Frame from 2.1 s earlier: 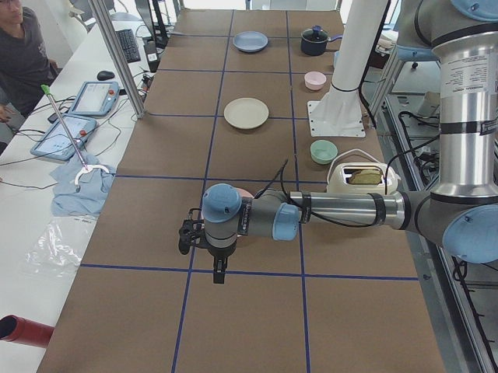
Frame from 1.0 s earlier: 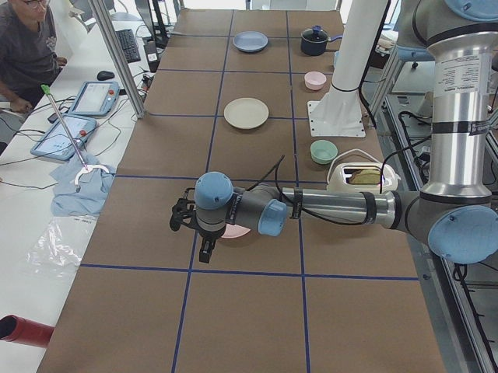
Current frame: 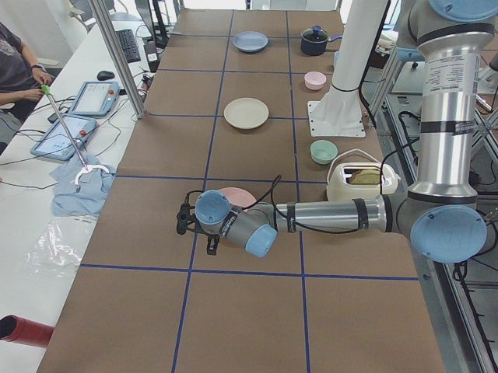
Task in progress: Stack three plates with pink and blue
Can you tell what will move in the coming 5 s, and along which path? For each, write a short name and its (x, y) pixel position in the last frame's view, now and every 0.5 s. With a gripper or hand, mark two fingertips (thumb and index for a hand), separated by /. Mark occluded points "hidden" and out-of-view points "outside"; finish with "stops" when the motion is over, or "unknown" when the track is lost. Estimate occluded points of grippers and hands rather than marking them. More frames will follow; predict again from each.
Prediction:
pink plate: (231, 212) (231, 212) (231, 212) (232, 208) (236, 197) (236, 175) (228, 138) (224, 115) (225, 112) (227, 108) (236, 106)
human hand on the left: (40, 92)/(44, 96) (40, 91)/(44, 95) (40, 91)/(44, 94) (40, 93)/(44, 96) (40, 93)/(44, 96) (40, 92)/(44, 95) (40, 90)/(44, 94) (41, 88)/(45, 92) (43, 86)/(47, 89) (44, 84)/(50, 87) (43, 88)/(48, 91)
human hand on the right: (44, 79)/(48, 84) outside outside outside outside outside outside (44, 63)/(51, 63) (51, 68)/(57, 68) (58, 73)/(63, 72) outside
robot's left gripper: (214, 245)/(218, 220) (219, 240)/(220, 217) (225, 241)/(227, 221) (229, 238)/(230, 228) (232, 226)/(232, 225) (232, 205)/(232, 204) (221, 161)/(220, 160) (228, 139)/(228, 138) (228, 136)/(228, 135) (229, 134)/(229, 133) (238, 123)/(238, 122)
robot's right gripper: (248, 8)/(247, 3) (248, 9)/(248, 4) (248, 10)/(248, 5) (248, 10)/(248, 5) (249, 14)/(248, 8) (250, 21)/(248, 15) (252, 28)/(249, 23) (254, 32)/(251, 27) (254, 33)/(253, 32) (252, 33)/(251, 33) (248, 29)/(248, 29)

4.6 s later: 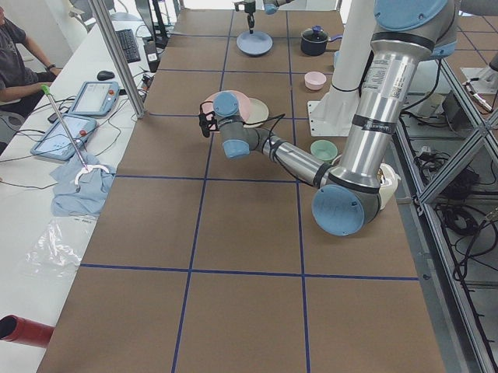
pink plate: (227, 108) (237, 105) (244, 108) (246, 112) stops
blue plate: (254, 43) (250, 36) (245, 31) (242, 28) (242, 35) (243, 58) (243, 81) (244, 98) (244, 105) (244, 111) (244, 111)
human hand on the left: (44, 84)/(50, 86) (43, 89)/(48, 92) (43, 91)/(47, 94) (42, 91)/(47, 95) (39, 85)/(42, 88) (28, 64)/(27, 65) (18, 43)/(12, 43) (28, 40)/(23, 39) (67, 60)/(70, 59) (100, 77)/(110, 76) (99, 78)/(108, 77)
human hand on the right: (59, 74)/(64, 73) outside outside outside outside outside outside outside outside (48, 77)/(47, 81) (48, 76)/(47, 80)
robot's left gripper: (230, 133)/(230, 132) (240, 121)/(240, 121) (253, 122)/(253, 121) (254, 124)/(254, 123) (250, 124)/(247, 112) (238, 128)/(236, 111) (226, 150)/(229, 132) (208, 180)/(217, 162) (204, 186)/(214, 168) (204, 192)/(214, 173) (203, 202)/(212, 182)
robot's right gripper: (251, 33)/(251, 33) (248, 28)/(248, 28) (245, 24)/(245, 24) (243, 22)/(243, 22) (243, 23)/(243, 22) (240, 40)/(240, 40) (244, 72)/(244, 72) (248, 87)/(248, 87) (247, 92)/(248, 91) (239, 81)/(242, 75) (235, 58)/(237, 50)

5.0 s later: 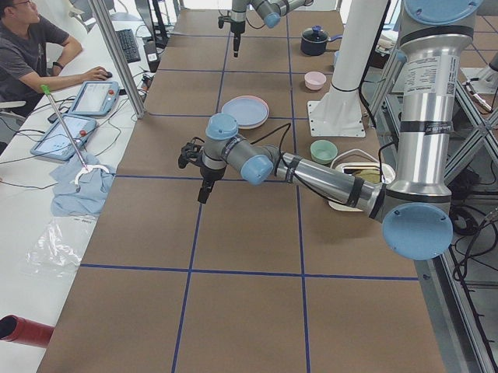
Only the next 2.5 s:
robot's left gripper: (203, 202)/(212, 182) (198, 212)/(208, 192) (195, 241)/(206, 218) (206, 264)/(216, 240) (210, 272)/(220, 247) (213, 275)/(222, 249)
robot's right gripper: (235, 58)/(237, 50) (236, 26)/(234, 19) (240, 10)/(237, 4) (244, 5)/outside (245, 5)/outside (248, 5)/outside

